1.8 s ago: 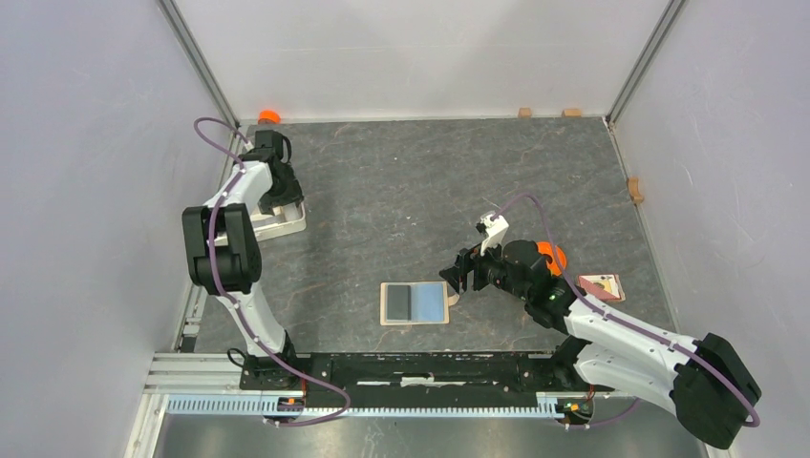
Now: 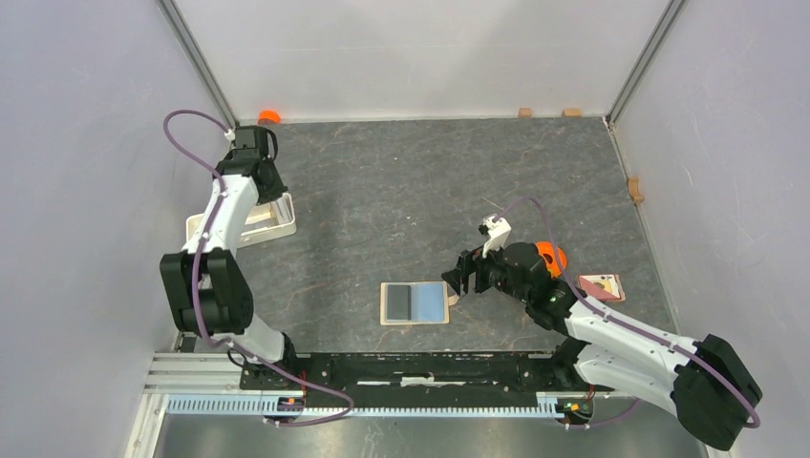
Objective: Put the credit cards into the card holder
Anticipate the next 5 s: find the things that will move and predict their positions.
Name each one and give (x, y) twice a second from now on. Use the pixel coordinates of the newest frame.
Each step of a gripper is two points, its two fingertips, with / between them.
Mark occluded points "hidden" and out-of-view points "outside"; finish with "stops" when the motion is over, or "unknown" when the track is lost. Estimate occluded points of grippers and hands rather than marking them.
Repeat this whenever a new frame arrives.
grey credit card with black stripe: hidden (329, 216) (381, 290) (397, 298) (405, 300) (408, 302) stops
robot's left gripper: (274, 197)/(274, 197) (327, 211)/(327, 211) (378, 285)/(378, 285) (395, 291)/(395, 291) (402, 295)/(402, 295) (404, 296)/(404, 296) (407, 297)/(407, 297) stops
robot's right gripper: (443, 273)/(464, 262) (452, 295)/(471, 287) (450, 298)/(465, 293) (464, 294)/(464, 294) stops

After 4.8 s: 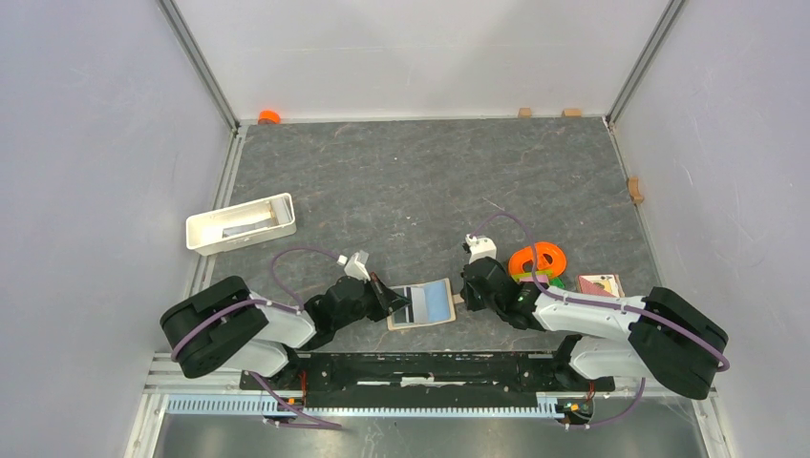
grey credit card with black stripe: (414, 304) (414, 304) (414, 305) (418, 303) (420, 302) (415, 304) (410, 304) (415, 291) (418, 291) (427, 290) (428, 293)
robot's left gripper: (410, 300)/(410, 300) (414, 301)/(414, 301) (409, 302)/(409, 302) (412, 300)/(412, 300) (417, 298)/(417, 298) (415, 297)/(415, 297) (405, 300)/(405, 300) (408, 285)/(408, 285) (410, 286)/(410, 286) (387, 298)/(402, 296) (375, 309)/(389, 307)
robot's right gripper: (463, 292)/(463, 292) (463, 292)/(463, 292) (463, 292)/(463, 292) (463, 292)/(463, 292) (463, 291)/(463, 291) (463, 291)/(463, 291) (463, 292)/(472, 290) (438, 280)/(460, 270) (421, 292)/(423, 291) (434, 290)/(434, 290) (435, 294)/(435, 294)

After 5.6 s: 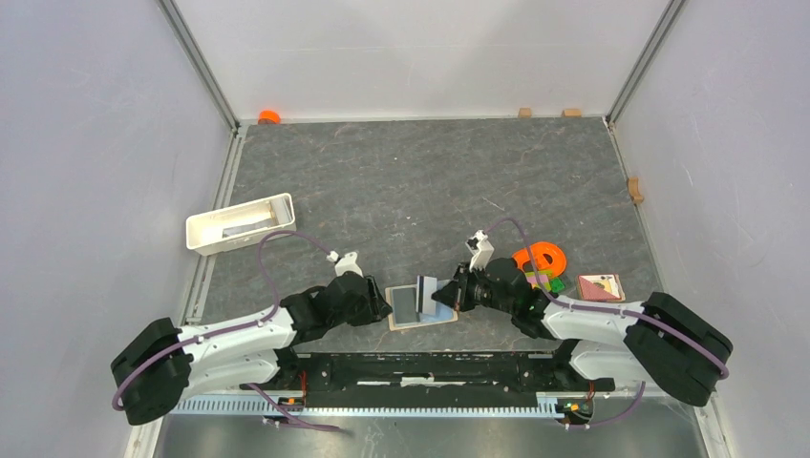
robot's left gripper: (377, 310)/(390, 308) (382, 310)/(393, 308) (385, 308)/(395, 307) (386, 308)/(396, 306) (387, 308)/(396, 307) (387, 308)/(396, 307) (387, 308)/(396, 307) (387, 308)/(395, 308) (389, 308)/(397, 309) (394, 305)/(402, 306) (398, 304)/(406, 305)
robot's right gripper: (433, 295)/(433, 295) (436, 302)/(436, 302) (440, 303)/(440, 303) (436, 300)/(436, 300) (432, 303)/(432, 303) (431, 304)/(431, 304) (433, 304)/(433, 304) (432, 302)/(432, 302) (440, 298)/(440, 298) (453, 296)/(453, 296) (453, 295)/(453, 295)

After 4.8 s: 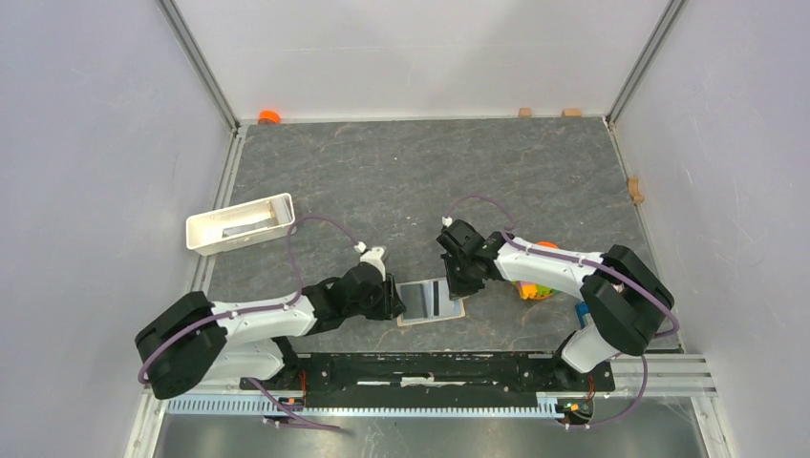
grey credit card with black stripe: (443, 297) (439, 299) (436, 300) (430, 300) (423, 301) stops
robot's right gripper: (453, 295)/(453, 295) (449, 297)/(449, 297) (442, 297)/(446, 297) (436, 300)/(440, 300) (427, 308)/(431, 307) (427, 307)/(430, 307) (425, 310)/(429, 309) (425, 310)/(428, 309) (424, 310)/(428, 309) (428, 290)/(442, 286) (431, 294)/(440, 289)

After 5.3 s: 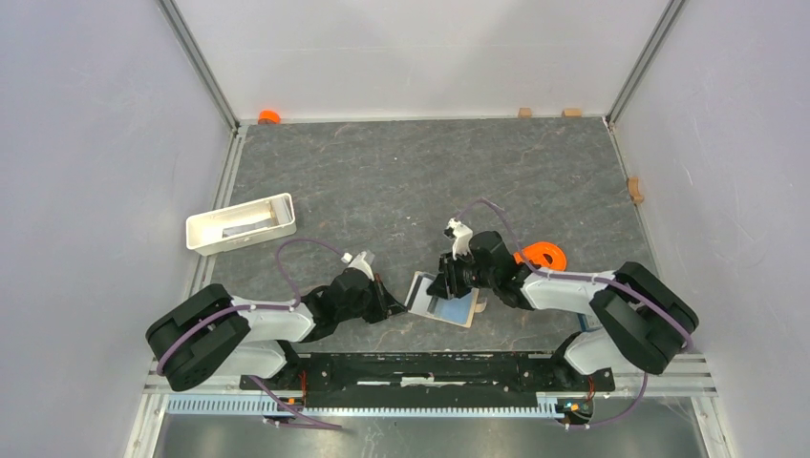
grey credit card with black stripe: (423, 295) (427, 285) (433, 278) (451, 291) (450, 296) stops
robot's left gripper: (405, 308)/(405, 308) (406, 308)/(406, 308) (399, 303)/(416, 301) (398, 296)/(415, 298) (407, 289)/(421, 291) (411, 288)/(422, 290) stops
robot's right gripper: (427, 291)/(432, 288) (420, 291)/(420, 291) (438, 275)/(438, 275) (454, 292)/(454, 292) (454, 299)/(454, 299) (453, 303)/(453, 303) (451, 303)/(451, 303) (453, 296)/(453, 296) (452, 299)/(452, 299) stops

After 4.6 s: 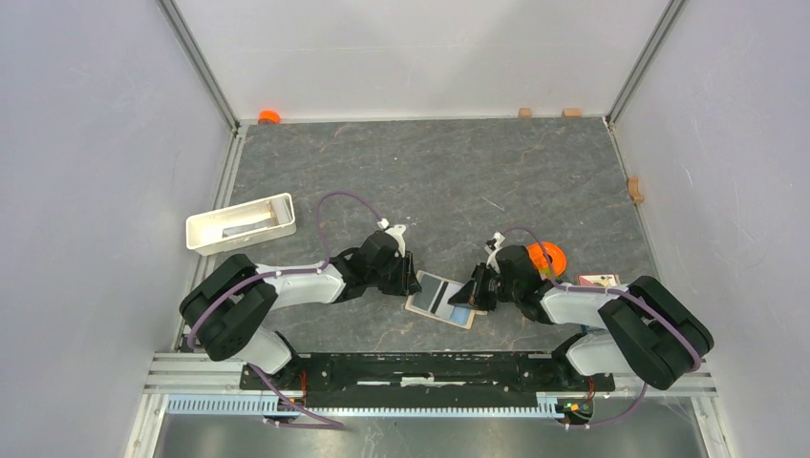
open tan card holder with blue pockets: (442, 300) (442, 300) (443, 301) (443, 303) (440, 304) (443, 305) (457, 305) stops
robot's left gripper: (413, 288)/(420, 289) (414, 288)/(420, 289) (415, 290)/(421, 291) (417, 292)/(422, 293) (415, 293)/(419, 293) (411, 302)/(416, 302) (406, 305)/(414, 305) (418, 306)/(420, 306) (428, 307)/(428, 307) (422, 303)/(428, 302) (364, 249)/(392, 244)
robot's right gripper: (451, 302)/(451, 302) (451, 303)/(451, 303) (453, 307)/(453, 307) (451, 308)/(451, 308) (441, 306)/(441, 306) (441, 300)/(449, 302) (451, 301)/(468, 301) (447, 307)/(464, 306) (439, 308)/(453, 306) (432, 295)/(450, 291) (450, 255)/(481, 246)

